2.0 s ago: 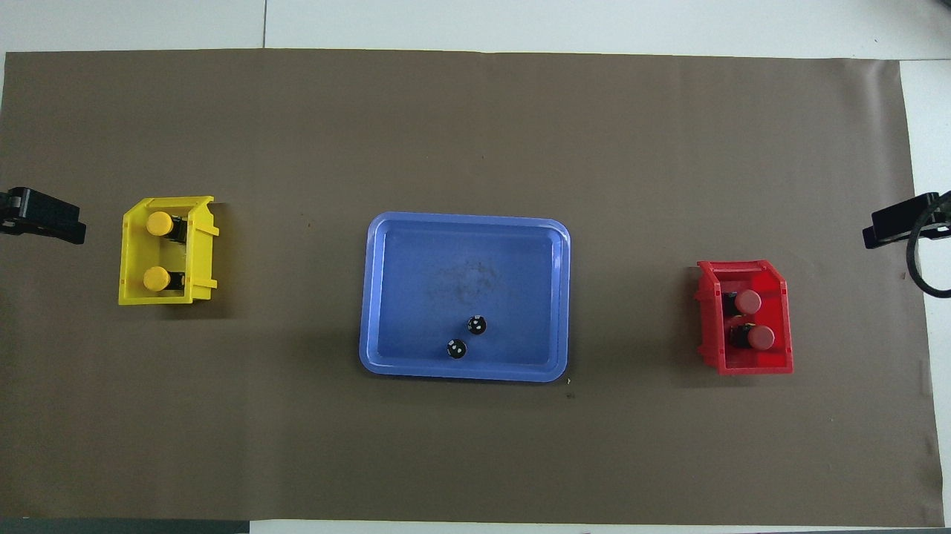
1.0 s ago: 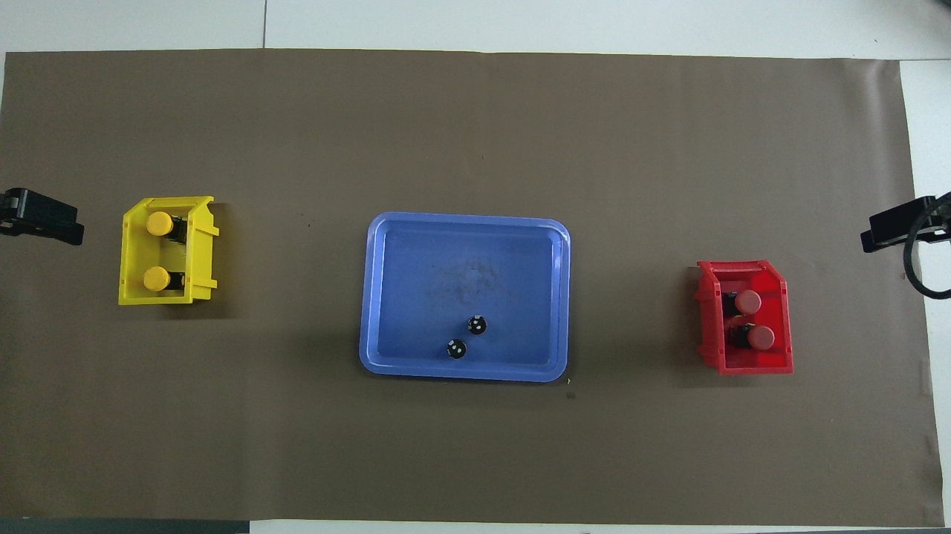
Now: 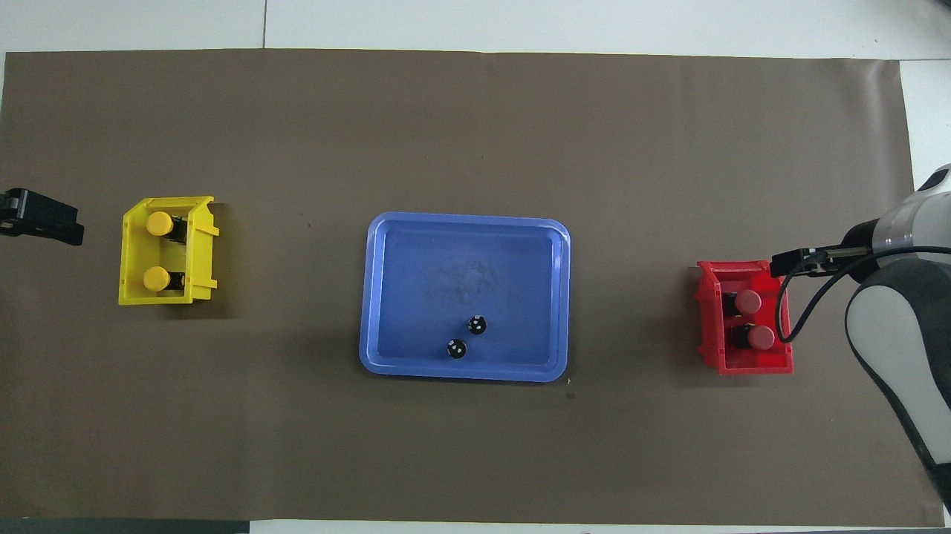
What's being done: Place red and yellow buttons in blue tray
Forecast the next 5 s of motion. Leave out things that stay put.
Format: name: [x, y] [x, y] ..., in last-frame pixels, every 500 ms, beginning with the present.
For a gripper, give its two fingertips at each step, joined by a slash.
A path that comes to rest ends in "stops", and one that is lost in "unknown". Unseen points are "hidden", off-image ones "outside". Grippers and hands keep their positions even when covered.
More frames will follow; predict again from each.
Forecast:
red button: [744, 301] [744, 301] [744, 301] [744, 301] [744, 301] [750, 301] [719, 252] [571, 221] hidden hidden hidden
robot's left gripper: [71, 234]/outside [71, 234]/outside [71, 234]/outside [71, 234]/outside [71, 234]/outside [71, 234]/outside [71, 234]/outside [71, 234]/outside [71, 234]/outside [71, 235]/outside [98, 224]/[19, 224]
robot's right gripper: [831, 267]/[776, 269] [781, 277]/[741, 280] [768, 285]/[734, 288] [763, 293]/[730, 296] [759, 297]/[729, 300] [765, 295]/[741, 298] [756, 222]/[728, 225] [551, 226]/[524, 225] [486, 250]/[462, 249] [486, 260]/[455, 259] [541, 213]/[494, 209]

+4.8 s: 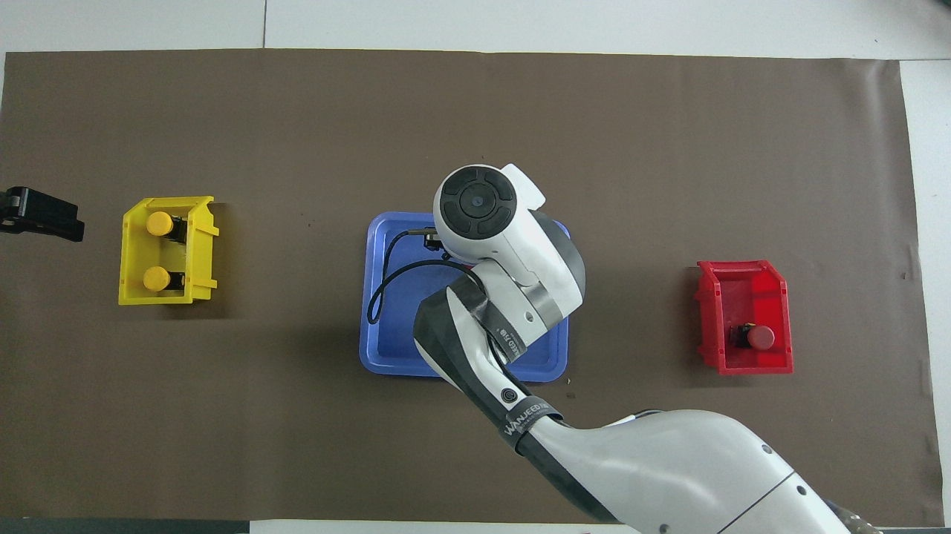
red button: [756, 337] [756, 337] [756, 337] [756, 337] [756, 337] [756, 337] [756, 337] [762, 302] [711, 258] [620, 243] [562, 252]
yellow button: [165, 225] [165, 225] [165, 225] [165, 225] [150, 213] [241, 207] [366, 234] [423, 259] stops
robot's left gripper: [72, 230]/outside [148, 224]/[84, 224] [171, 219]/[128, 220] [175, 221]/[136, 222] [164, 215]/[139, 216] [199, 175]/[169, 180] [385, 221]/[359, 227] [428, 252]/[403, 258] [437, 251]/[414, 257] [443, 249]/[402, 259] [373, 234]/[309, 244]
robot's right gripper: [498, 247]/[455, 245] [665, 205]/[613, 205] [790, 280]/[744, 286] [774, 311]/[736, 324] [770, 316]/[736, 334] [767, 324]/[735, 342] [768, 332]/[746, 345] [787, 309]/[766, 321] [734, 250]/[708, 255] [625, 240]/[598, 240] [580, 246]/[554, 245]

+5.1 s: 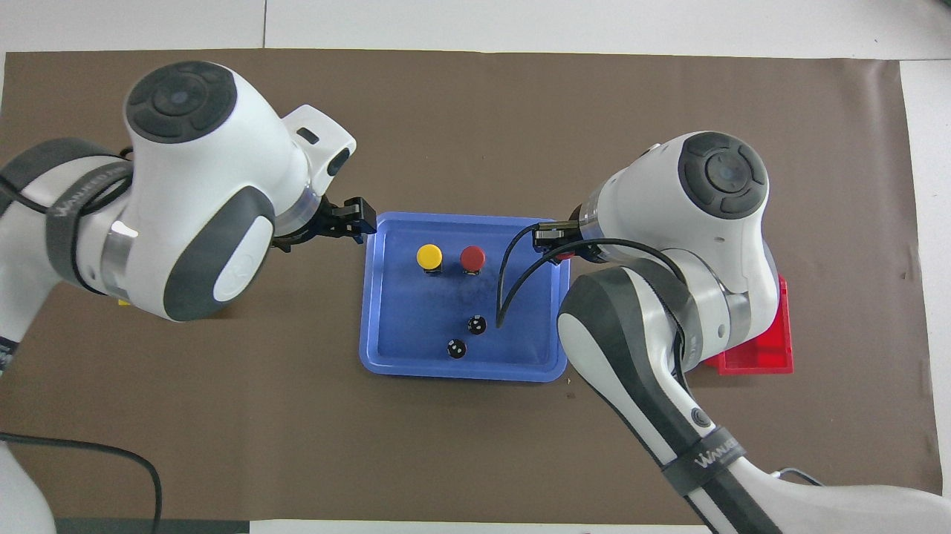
red button: [559, 254] [536, 273] stops
yellow button: hidden [162, 279] [162, 279] [162, 279] [162, 279] [153, 265] [140, 244] [132, 223] [343, 253] [383, 257] [388, 259]
robot's left gripper: [355, 234]/[290, 243] [163, 243]/[87, 241] [114, 235]/[39, 231] [132, 237]/[79, 237] [157, 257]/[120, 258] [170, 271]/[135, 272] [162, 263]/[137, 264] [140, 212]/[109, 216] [357, 242]/[331, 248] [390, 245]/[365, 250] [395, 254]/[371, 259]
robot's right gripper: [574, 249]/[548, 248] [554, 266]/[530, 272] [545, 272]/[523, 280] [558, 253]/[509, 269] [699, 179]/[633, 190] [862, 192]/[781, 193] [927, 227]/[845, 228] [920, 230]/[839, 231] stops

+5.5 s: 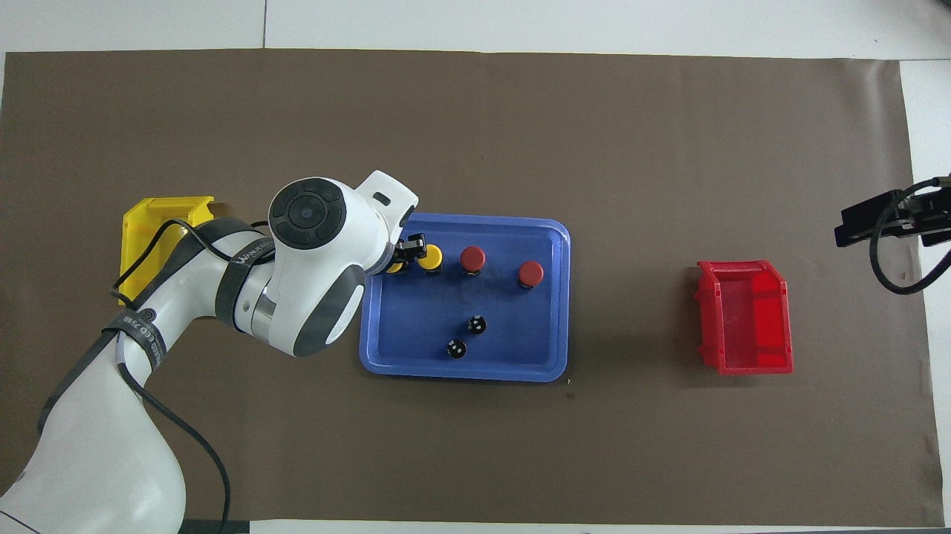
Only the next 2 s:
robot's left gripper: [406, 254]/[370, 260] [389, 237]/[332, 249] [282, 237]/[213, 243] [111, 248]/[32, 254] [79, 247]/outside

